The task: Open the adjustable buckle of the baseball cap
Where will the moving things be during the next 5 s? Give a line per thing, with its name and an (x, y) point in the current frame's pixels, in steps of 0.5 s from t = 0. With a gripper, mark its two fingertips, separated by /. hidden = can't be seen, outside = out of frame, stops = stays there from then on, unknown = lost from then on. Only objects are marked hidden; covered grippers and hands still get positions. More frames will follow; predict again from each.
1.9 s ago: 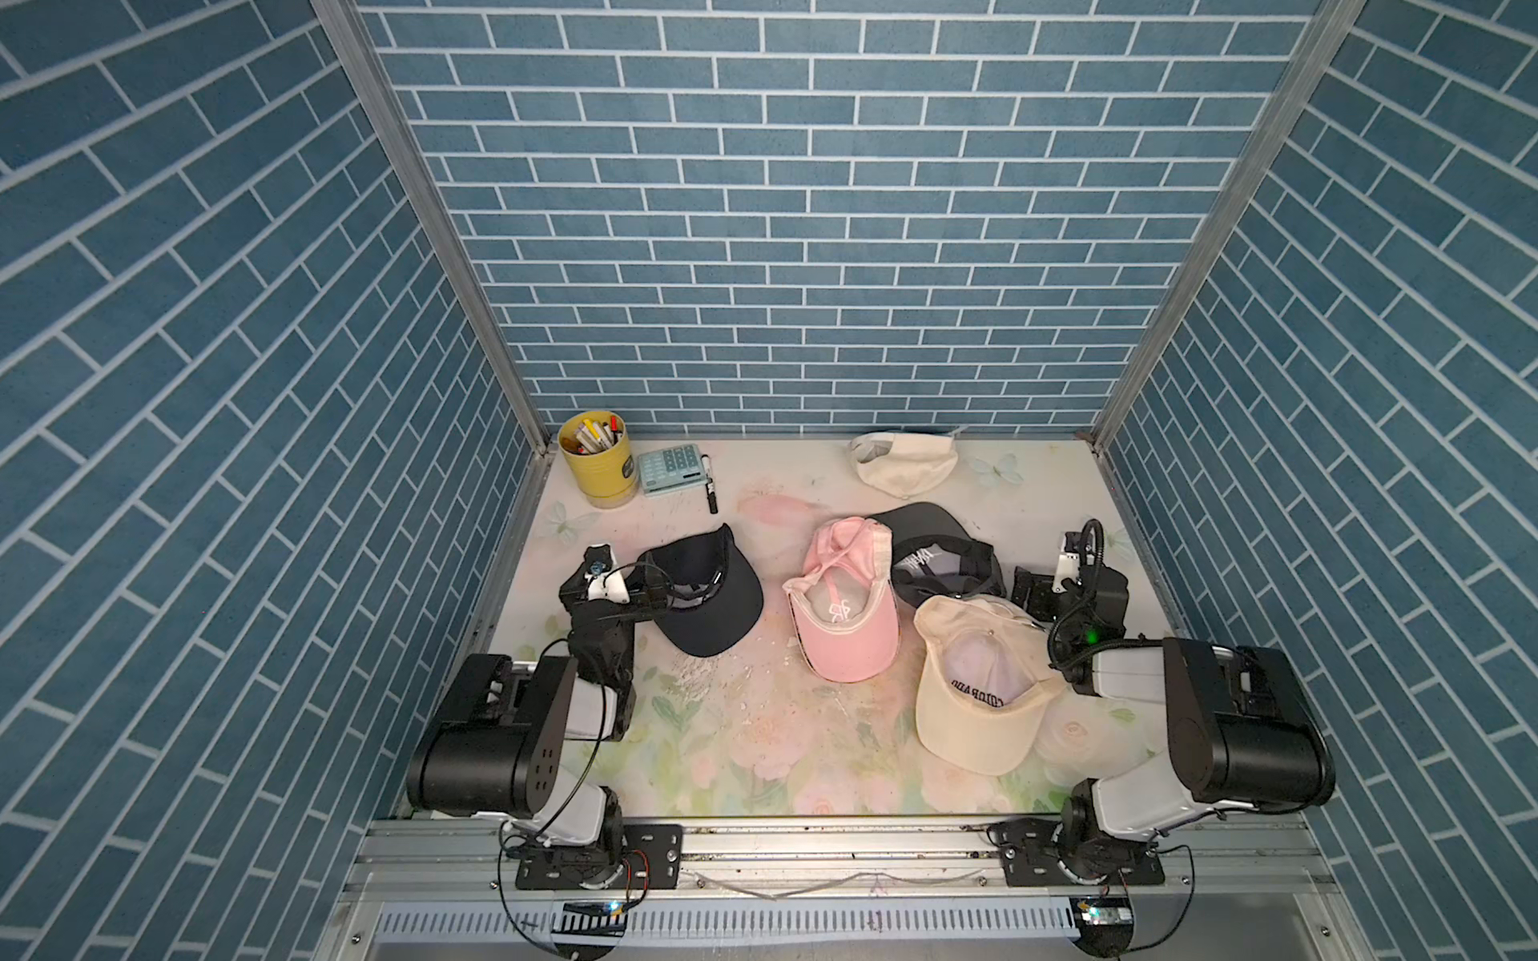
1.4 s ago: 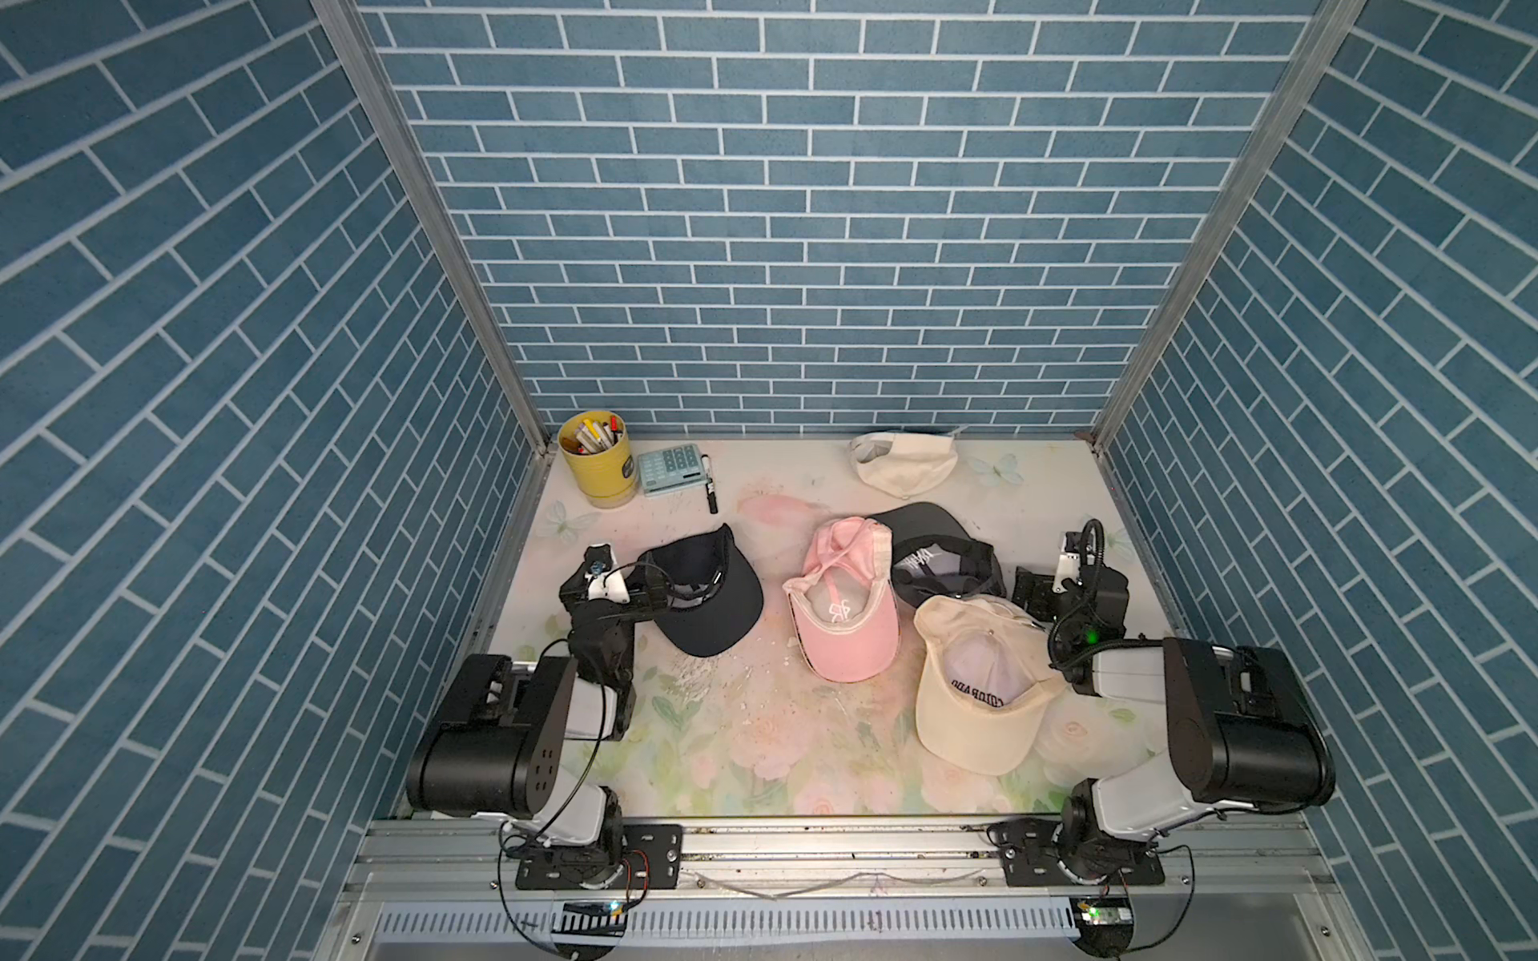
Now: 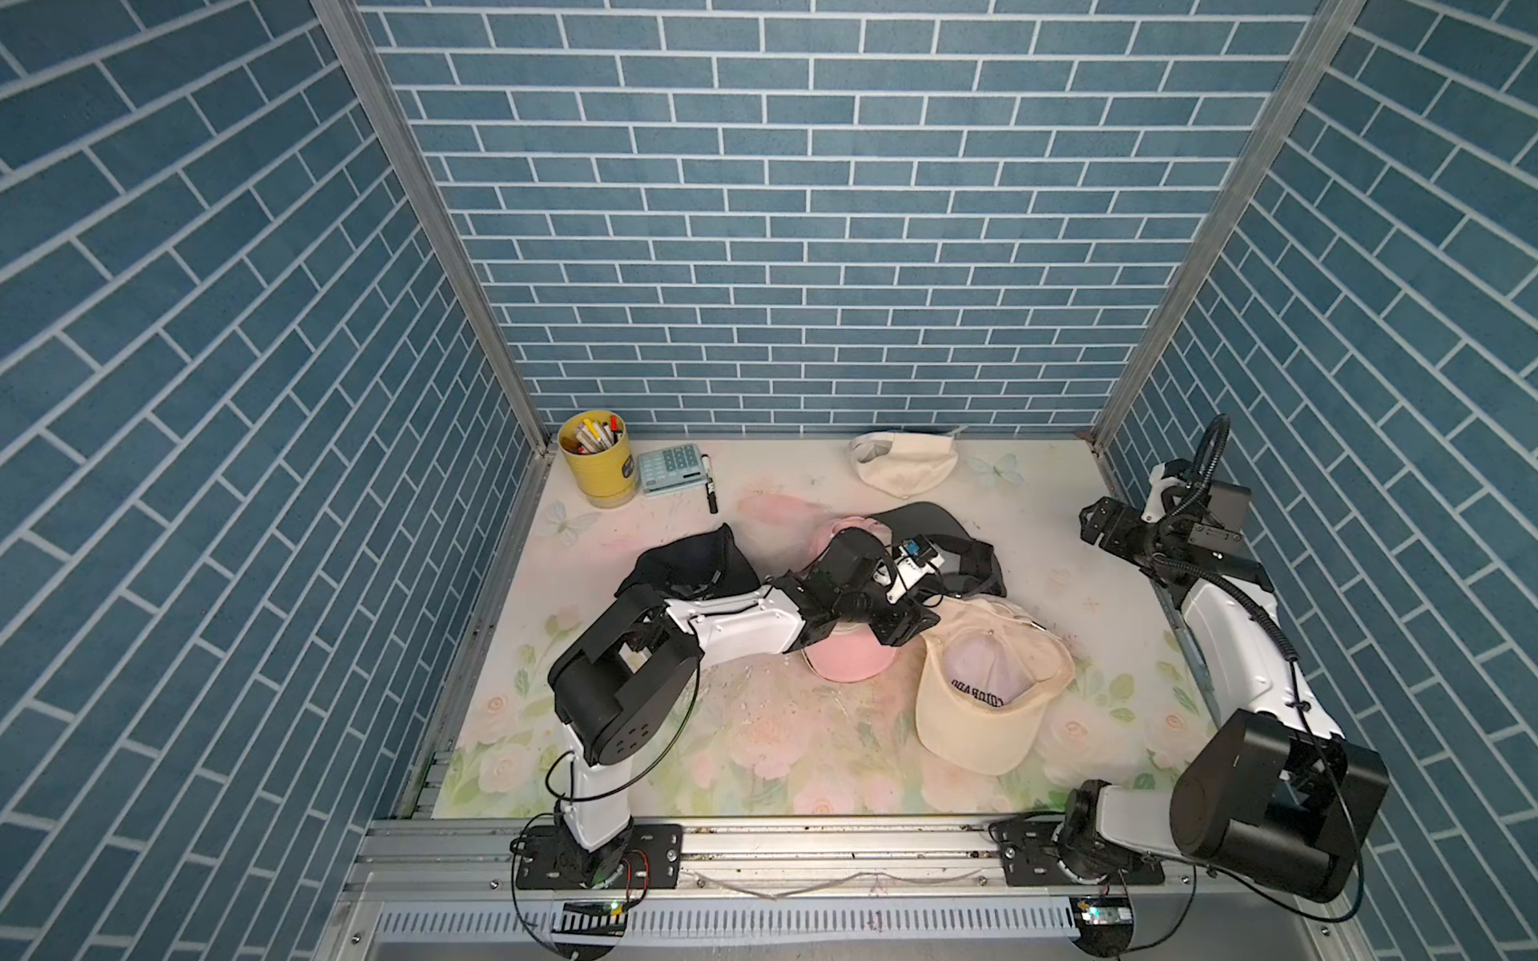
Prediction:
cream Colorado cap: (988, 680) (968, 655) (948, 630) (928, 605) (900, 523) (905, 485) (914, 482) (917, 488) (923, 493) (929, 499) (933, 519)
robot's left gripper: (918, 594)/(938, 622) (924, 609)/(940, 633) (940, 622)/(941, 624) (947, 548)/(948, 550) (910, 454)/(912, 455) (900, 399)/(902, 400) (909, 413)/(910, 414) (903, 411)/(904, 412) (881, 432)/(883, 432) (861, 454)/(862, 455) (852, 458)/(884, 472)
robot's right gripper: (1084, 514)/(1133, 537) (1080, 517)/(1127, 538) (1074, 516)/(1121, 536) (1049, 508)/(1091, 514) (987, 539)/(1030, 521) (940, 534)/(981, 503) (963, 490)/(998, 474) (982, 477)/(1005, 469) (998, 461)/(1013, 458) (1005, 454)/(1005, 454) (976, 465)/(976, 465)

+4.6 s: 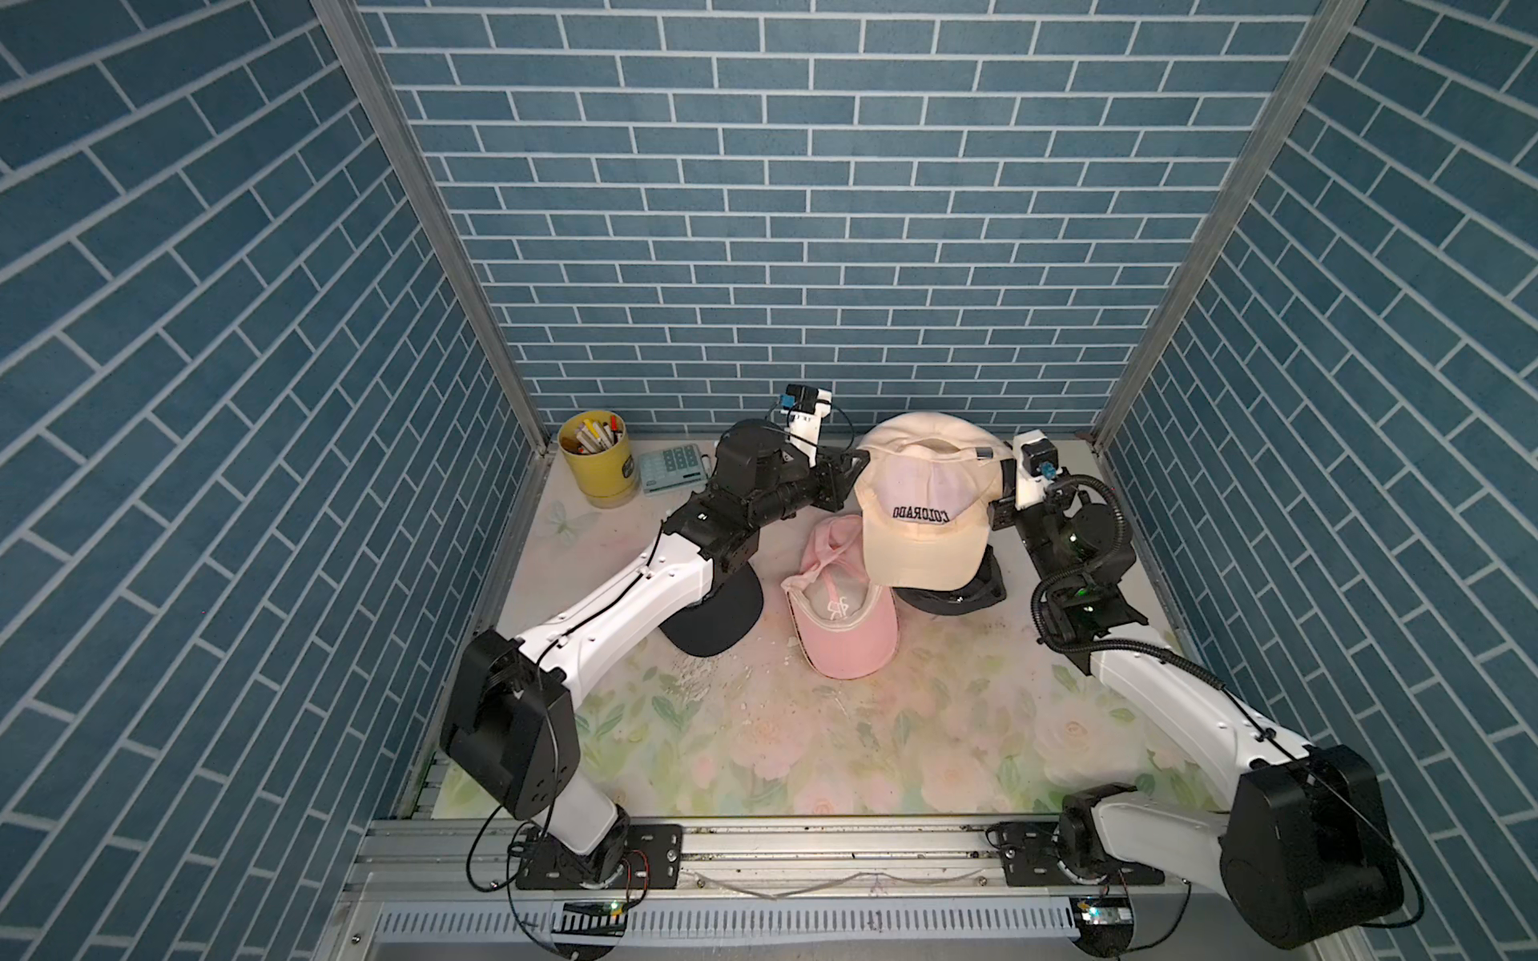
cream Colorado cap: (930, 500) (934, 524) (937, 544) (935, 551) (935, 553) (935, 552) (938, 547) (945, 533) (954, 525) (954, 538) (954, 538)
robot's left gripper: (856, 454)/(869, 456) (860, 453)/(890, 470) (916, 451)/(938, 478) (949, 471)/(963, 495) (959, 481)/(966, 495) (954, 483)/(955, 484) (939, 475)/(940, 476) (910, 457)/(935, 478) (895, 478)/(932, 502) (914, 474)/(956, 500) (919, 474)/(952, 492)
robot's right gripper: (1002, 445)/(1003, 445) (968, 467)/(969, 467) (945, 482)/(945, 481) (942, 483)/(942, 482) (939, 484)/(939, 484) (941, 484)/(941, 483) (954, 472)/(954, 472) (959, 459)/(959, 458) stops

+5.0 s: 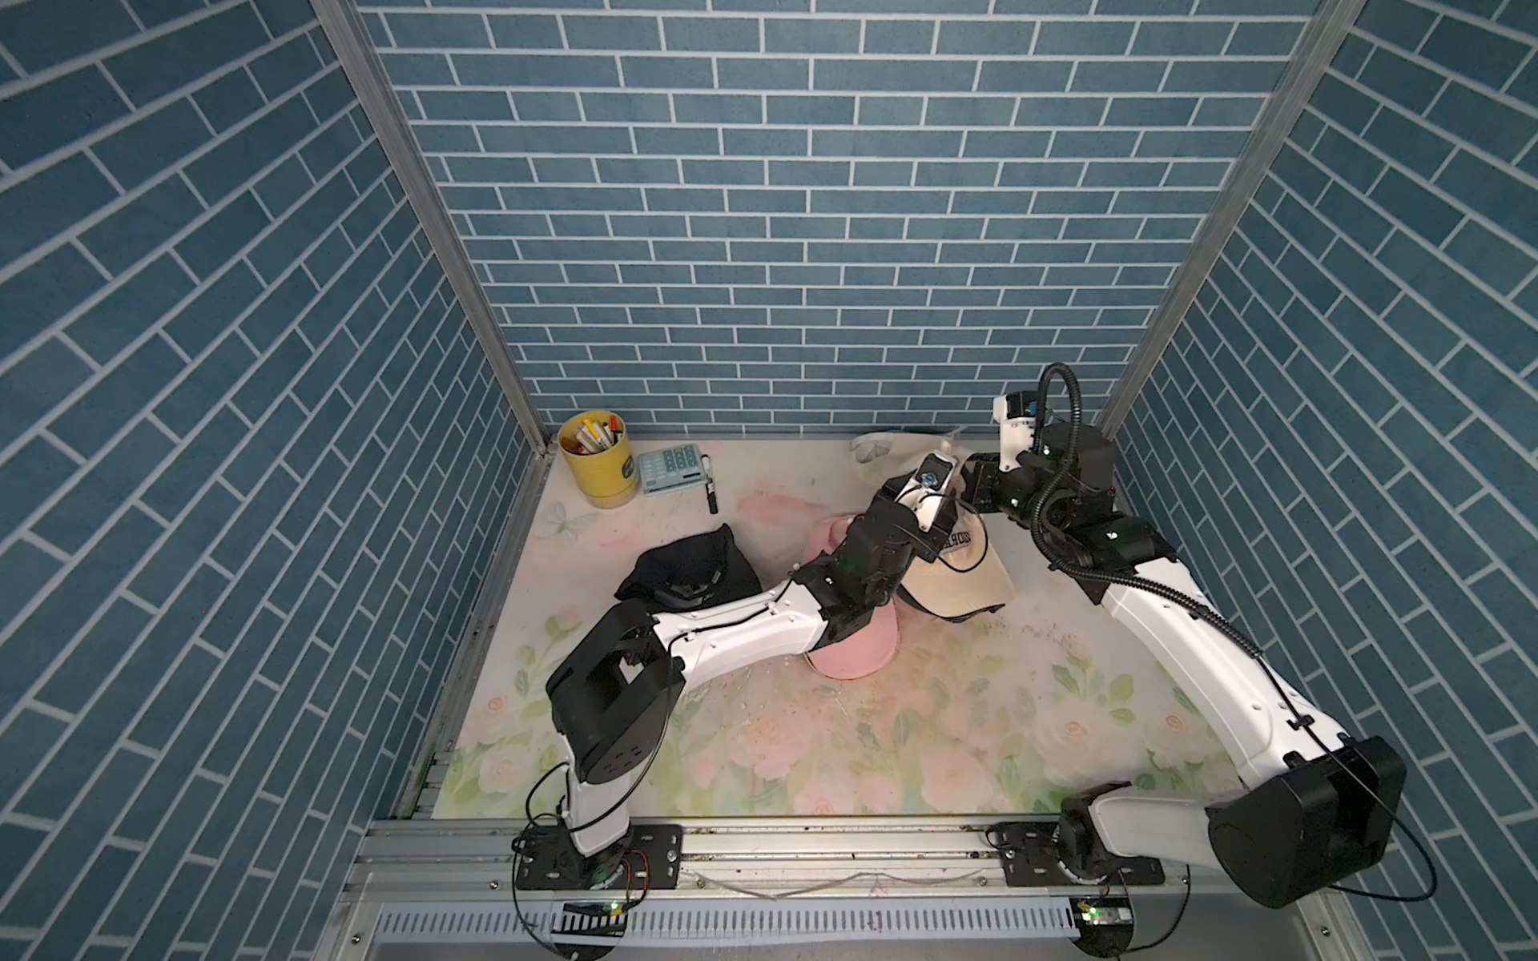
cream Colorado cap: (954, 538) (933, 545) (927, 536) (926, 536) (926, 537) (928, 528) (933, 514) (951, 496) (968, 476) (960, 477) (956, 480)
robot's left gripper: (919, 474)/(952, 492) (919, 478)/(921, 479) (919, 471)/(922, 472) (921, 475)/(924, 476) (926, 473)/(929, 475) (935, 484)/(938, 486) (944, 499)/(946, 500) (879, 462)/(910, 473) (896, 488)/(941, 513) (944, 515)/(985, 549) (960, 507)/(1002, 535)
robot's right gripper: (958, 460)/(958, 460) (950, 476)/(952, 476) (934, 476)/(941, 473) (928, 474)/(938, 468) (934, 471)/(936, 470) (949, 457)/(949, 457) (966, 443)/(966, 443) (992, 435)/(992, 435) (1016, 406)/(1016, 406) stops

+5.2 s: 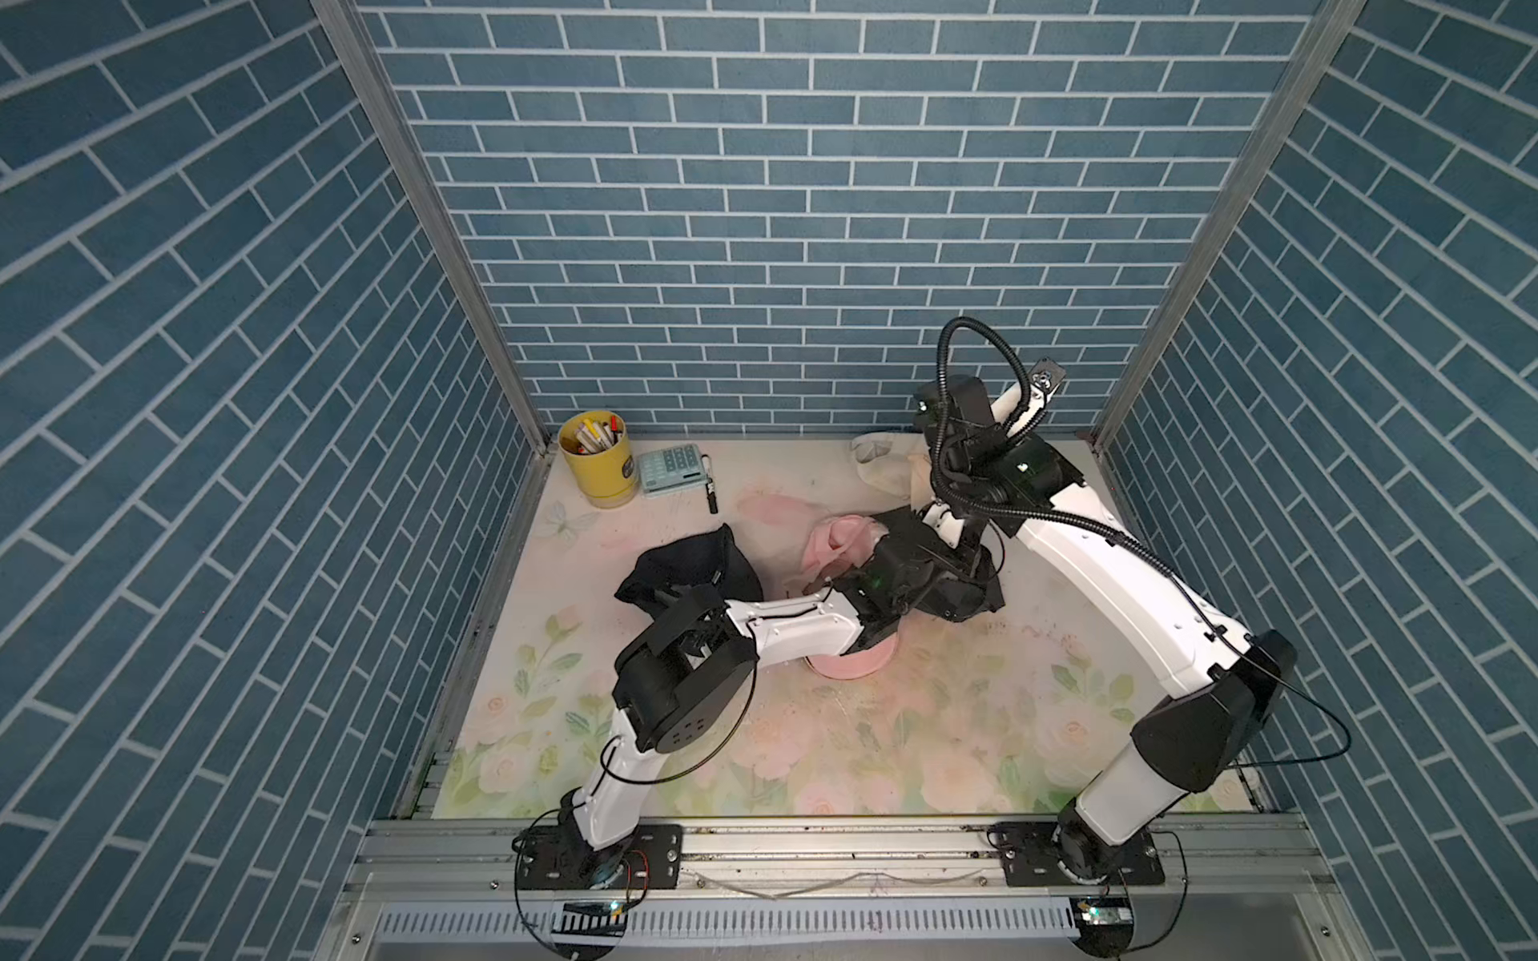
cream Colorado cap: (954, 480) (994, 487) (1042, 503) (1065, 516) (1067, 549) (1066, 575) stops
robot's left gripper: (969, 501)/(989, 512) (968, 539)/(972, 542) (1026, 503)/(1029, 505) (1030, 521)/(1032, 520) (1049, 552)/(1051, 551) (1026, 587)/(1051, 576) (1009, 583)/(1061, 572) (985, 583)/(1044, 586) (858, 468)/(915, 468) (827, 477)/(854, 489) (852, 525)/(872, 543)
robot's right gripper: (1010, 415)/(1010, 415) (997, 406)/(1049, 434) (1085, 400)/(1156, 424) (1108, 433)/(1185, 456) (1082, 470)/(1154, 489) (1086, 487)/(1158, 507) (1074, 486)/(1144, 506) (1079, 489)/(1149, 509) (1034, 483)/(1095, 490) (932, 531)/(972, 526) (920, 534)/(957, 529)

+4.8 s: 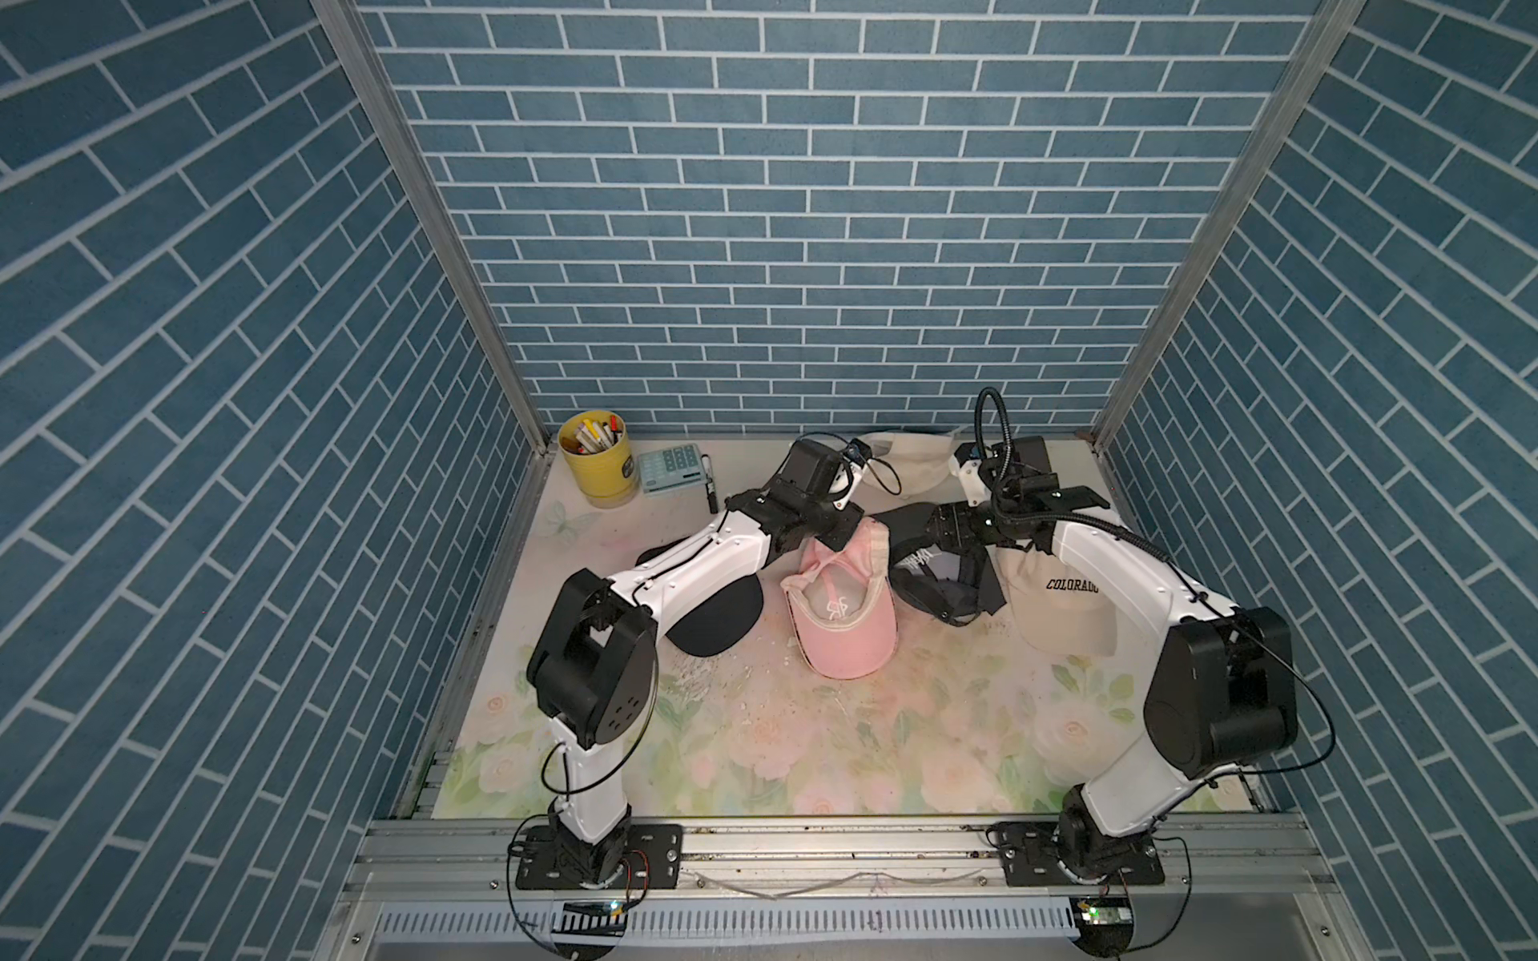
pink cap: (843, 598) (843, 598) (843, 598) (844, 598) (849, 595) (854, 573) (858, 553) (858, 546) (881, 534) stops
robot's left gripper: (840, 505)/(861, 520) (852, 528)/(867, 542) (849, 534)/(853, 538) (845, 532)/(847, 533) (852, 511)/(854, 512) (852, 488)/(854, 490) (855, 484)/(857, 486) (859, 487)/(861, 488) (836, 455)/(876, 481) (874, 434)/(906, 456) (895, 452)/(917, 464)
robot's right gripper: (925, 530)/(963, 524) (915, 538)/(949, 533) (884, 540)/(912, 534) (880, 549)/(903, 542) (875, 548)/(896, 539) (876, 517)/(888, 511) (886, 492)/(894, 487) (894, 478)/(897, 476) stops

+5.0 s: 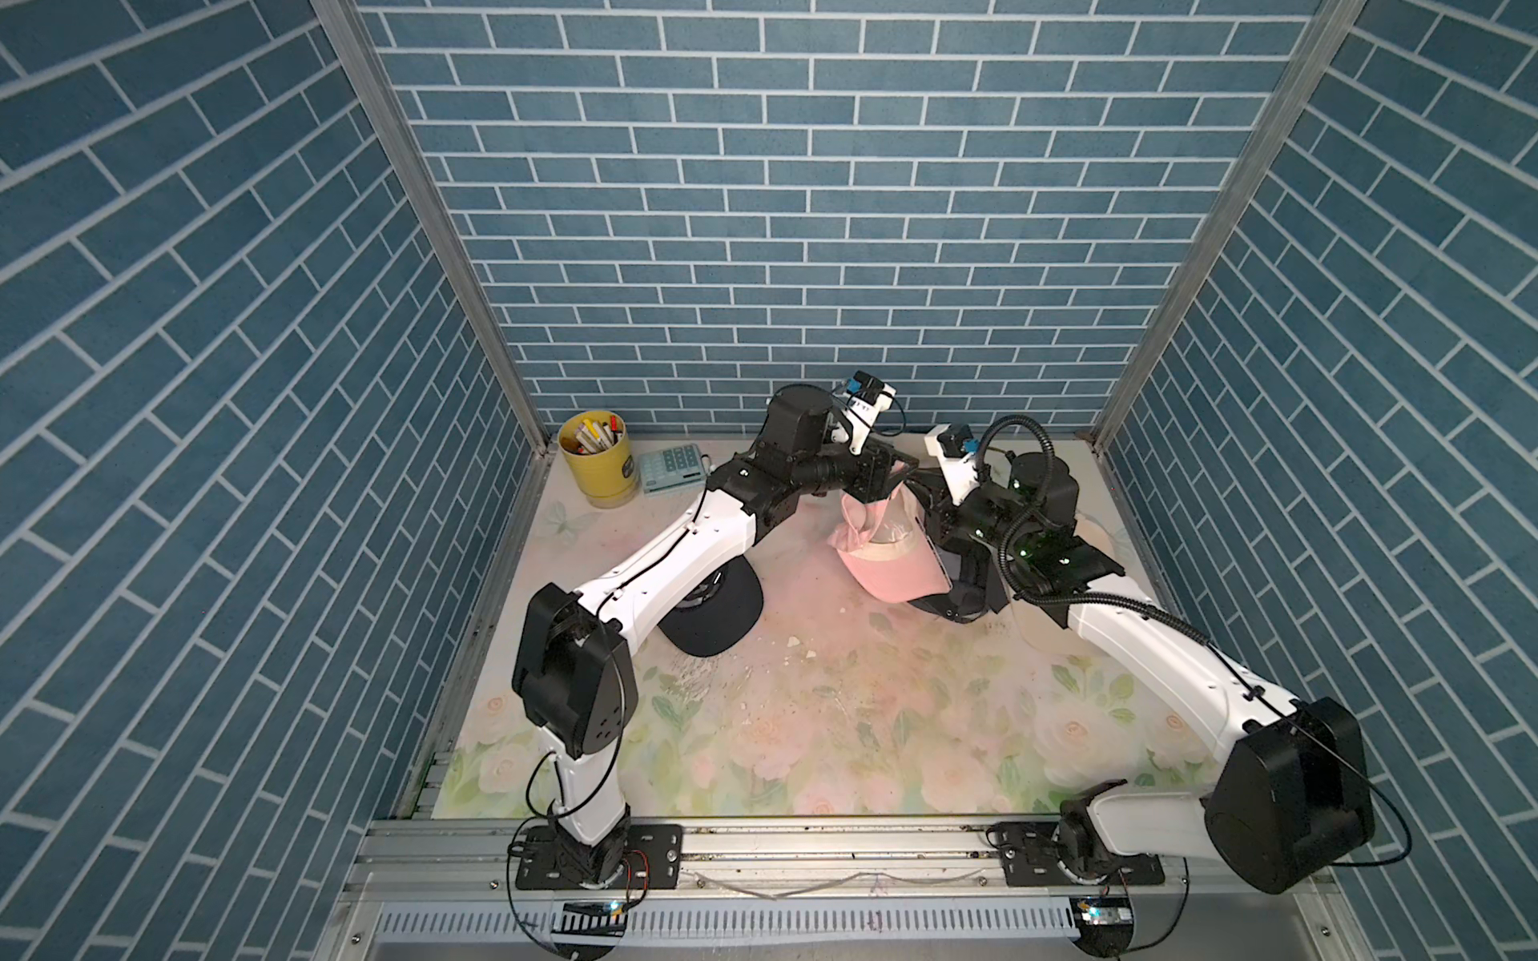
robot's left gripper: (895, 452)/(917, 464) (902, 456)/(909, 460) (894, 445)/(896, 446) (876, 446)/(878, 448) (861, 443)/(864, 444) (831, 436)/(876, 451) (859, 465)/(904, 488) (872, 450)/(907, 466) (881, 450)/(883, 451) stops
robot's right gripper: (901, 474)/(902, 474) (905, 473)/(905, 472) (913, 467)/(914, 466) (912, 461)/(913, 460) (915, 456)/(916, 455) (931, 437)/(932, 437) (925, 432)/(927, 432) (917, 437)/(917, 437) (901, 448)/(910, 445) (883, 453)/(896, 446) (882, 453)/(885, 451)

